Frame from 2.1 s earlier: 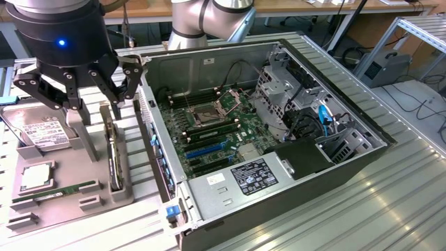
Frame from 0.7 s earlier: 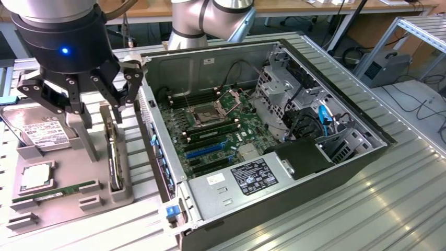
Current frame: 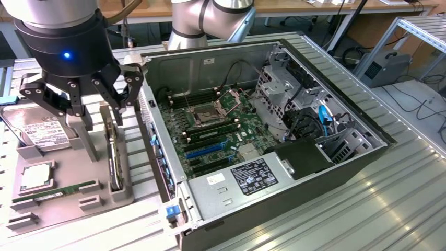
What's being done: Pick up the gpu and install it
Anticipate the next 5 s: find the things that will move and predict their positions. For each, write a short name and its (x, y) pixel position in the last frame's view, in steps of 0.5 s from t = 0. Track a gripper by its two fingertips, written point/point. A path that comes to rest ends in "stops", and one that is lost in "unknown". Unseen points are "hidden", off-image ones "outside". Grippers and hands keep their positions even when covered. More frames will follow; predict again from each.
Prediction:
gripper: (118, 121)/(92, 126) (119, 123)/(93, 128) (119, 124)/(93, 129) (120, 126)/(94, 131) (120, 128)/(95, 132) (121, 129)/(95, 134) (121, 131)/(96, 135) (122, 132)/(97, 137) stops

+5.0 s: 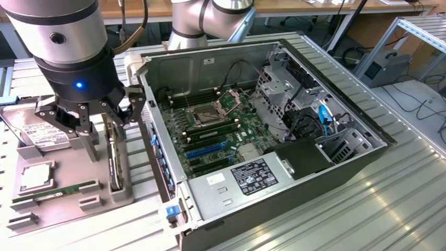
gripper: (123, 135)/(98, 140) (123, 136)/(99, 141) (123, 137)/(99, 142) (123, 138)/(100, 143) (124, 139)/(100, 144) (124, 140)/(100, 145) (123, 141)/(100, 146) (122, 142)/(99, 147) (116, 146)/(93, 151) stops

